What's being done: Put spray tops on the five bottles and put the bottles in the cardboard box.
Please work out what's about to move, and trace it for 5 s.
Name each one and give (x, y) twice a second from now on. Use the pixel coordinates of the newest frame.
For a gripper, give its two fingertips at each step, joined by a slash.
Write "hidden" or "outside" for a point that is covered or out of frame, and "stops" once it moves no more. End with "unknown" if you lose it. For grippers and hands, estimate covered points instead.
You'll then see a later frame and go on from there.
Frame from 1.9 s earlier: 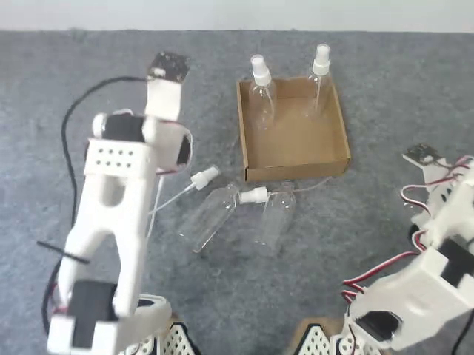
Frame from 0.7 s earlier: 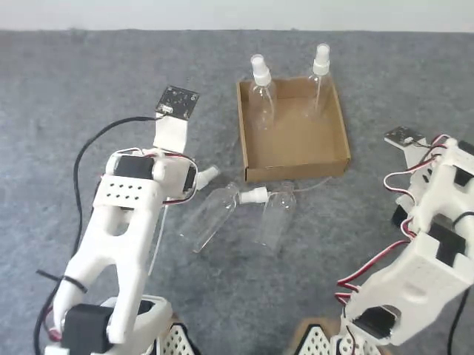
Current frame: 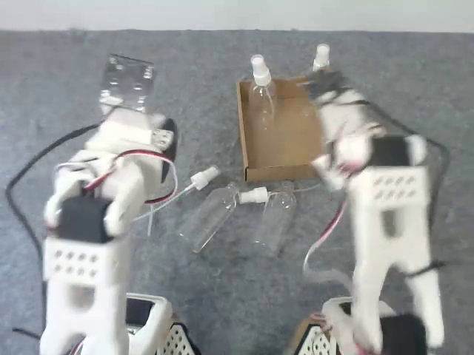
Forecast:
white spray top with tube: (153, 164) (132, 117) (142, 109) (150, 124) (158, 138) (166, 152) (183, 176) (194, 184) (202, 182) (206, 182) (207, 181)
clear plastic bottle: hidden hidden hidden hidden hidden (200, 209) (207, 214) (213, 215) (217, 213) stops
left gripper: (152, 117)/(169, 118) (103, 72)/(130, 68) (112, 67)/(137, 60) (123, 85)/(146, 78) (134, 102)/(156, 96) (144, 119)/(165, 115) (157, 115)/(184, 114) (155, 115)/(178, 117) (179, 138)/(193, 141) (183, 149)/(193, 152) (173, 143)/(184, 146)
right gripper: (324, 172)/(350, 163) (204, 212)/(224, 192) (190, 217)/(213, 196) (186, 214)/(211, 193) (182, 212)/(209, 190) (178, 209)/(207, 186) (183, 211)/(212, 187) (190, 208)/(219, 186) (196, 210)/(224, 186) (198, 208)/(226, 186) (198, 205)/(226, 185)

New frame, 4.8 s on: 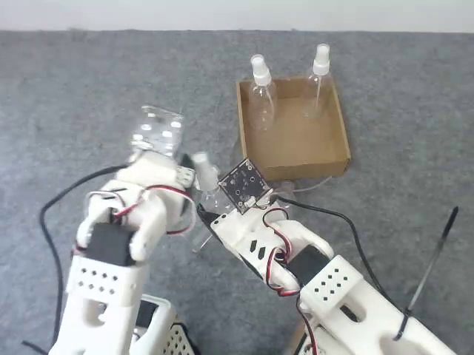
white spray top with tube: (207, 181) (207, 181) (208, 182) (210, 183) (220, 160) (243, 104) (203, 110) (196, 126) hidden hidden hidden
clear plastic bottle: (218, 212) (218, 211) (218, 212) (220, 213) (228, 192) (249, 142) (212, 148) (202, 161) hidden hidden hidden
left gripper: (177, 150)/(187, 153) (166, 133)/(180, 136) (170, 135)/(185, 138) (174, 151)/(187, 154) (161, 157)/(179, 160) (163, 162)/(189, 166) (167, 162)/(210, 175) (185, 167)/(227, 194) (174, 163)/(203, 176) (162, 159)/(177, 160) (150, 155)/(155, 156)
right gripper: (198, 205)/(227, 185) (197, 205)/(226, 184) (198, 206)/(227, 185) (199, 207)/(228, 186) (207, 183)/(237, 165) (224, 127)/(258, 116) (190, 139)/(223, 121) (179, 155)/(211, 135) (224, 129)/(256, 115) (260, 108)/(290, 99) (257, 110)/(286, 102)

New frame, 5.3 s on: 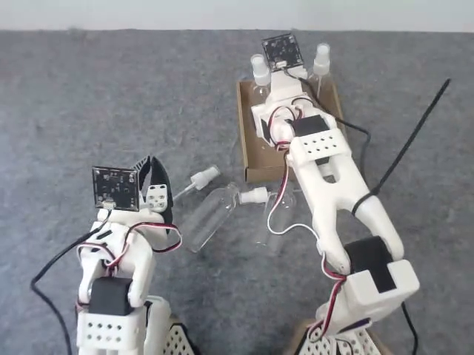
right gripper: (258, 112)/(287, 104) (259, 114)/(287, 106) (258, 120)/(287, 112) (254, 122)/(282, 113) (248, 127)/(276, 117) (247, 125)/(281, 113) (248, 136)/(288, 124) (251, 179)/(289, 171) (253, 223)/(289, 217) (281, 220)/(310, 217) (328, 216)/(355, 217)

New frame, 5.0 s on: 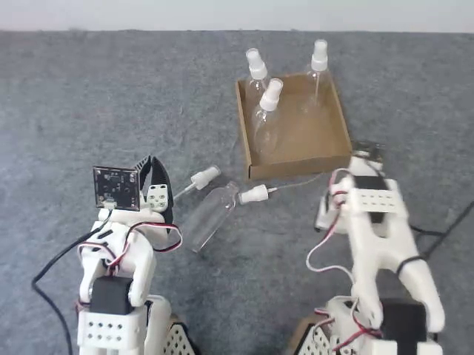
white spray top with tube: (192, 186) (192, 186) (192, 186) (189, 185) hidden (156, 198) (168, 207) (170, 210) (170, 212) (170, 212) (170, 205)
left gripper: (150, 155)/(154, 156) (163, 149)/(168, 150) (197, 162)/(215, 174) (198, 171)/(207, 180) (158, 146)/(172, 149) (152, 158)/(167, 160) (163, 169)/(178, 171) (165, 172)/(180, 174) (164, 173)/(179, 175) (164, 173)/(179, 175) (165, 165)/(180, 167)
right gripper: (328, 216)/(355, 217) (394, 233)/(421, 220) (398, 238)/(423, 220) (398, 238)/(423, 220) (398, 241)/(422, 221) (401, 240)/(425, 221) (393, 245)/(421, 225) (386, 230)/(414, 213) (378, 210)/(406, 198) (378, 209)/(404, 196) (370, 203)/(397, 192)

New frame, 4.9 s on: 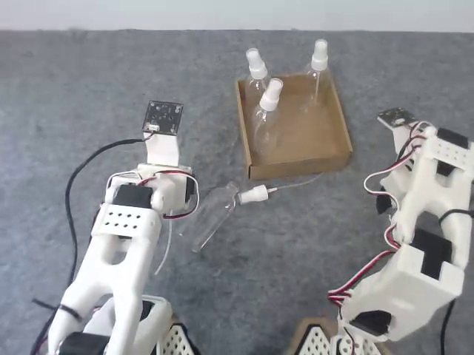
white spray top with tube: (170, 212) (167, 180) (163, 154) (158, 127) (154, 100) (149, 112) (149, 118) (159, 127) (171, 145) (184, 156) (198, 167)
clear plastic bottle: hidden (357, 194) (304, 200) (252, 207) (199, 213) (199, 213) (199, 213) (200, 214) (201, 212) (204, 207) (207, 203)
left gripper: (164, 173)/(179, 175) (168, 133)/(184, 135) (154, 108)/(172, 107) (139, 83)/(160, 79) (125, 58)/(149, 51) (120, 71)/(145, 64) (121, 77)/(145, 70) (134, 87)/(157, 82) (146, 103)/(167, 100) (154, 103)/(176, 103) (162, 104)/(185, 106)
right gripper: (378, 210)/(404, 197) (338, 176)/(365, 168) (287, 189)/(313, 174) (235, 203)/(260, 180) (184, 216)/(207, 186) (184, 215)/(207, 186) (185, 216)/(208, 187) (185, 217)/(208, 189) (186, 214)/(209, 186) (186, 205)/(212, 179) (187, 196)/(214, 172)

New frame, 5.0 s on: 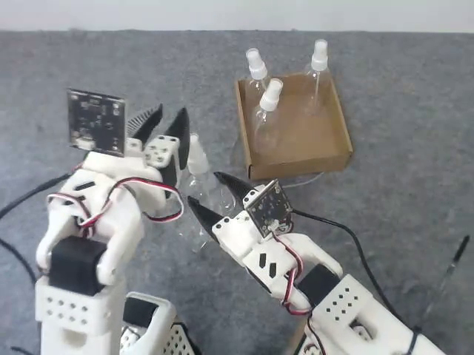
white spray top with tube: (198, 167) (200, 170) (200, 175) (205, 165) (221, 133) (234, 110) (251, 116) (319, 87) (341, 70) (333, 77) (330, 79)
clear plastic bottle: (207, 203) (207, 204) (209, 210) (212, 200) (225, 169) (236, 147) (249, 152) (311, 121) (329, 101) (323, 106) (321, 108)
left gripper: (162, 104)/(185, 106) (166, 102)/(188, 106) (178, 121)/(198, 126) (175, 118)/(200, 124) (186, 144)/(220, 158) (195, 165)/(237, 185) (198, 163)/(240, 184) (193, 161)/(230, 177) (178, 155)/(182, 156) stops
right gripper: (187, 196)/(214, 172) (188, 198)/(214, 174) (189, 205)/(215, 179) (191, 193)/(218, 170) (204, 161)/(234, 141) (214, 138)/(248, 120) (229, 143)/(265, 126) (294, 111)/(330, 101) (317, 92)/(347, 90) (311, 96)/(339, 95) (309, 97)/(337, 97)

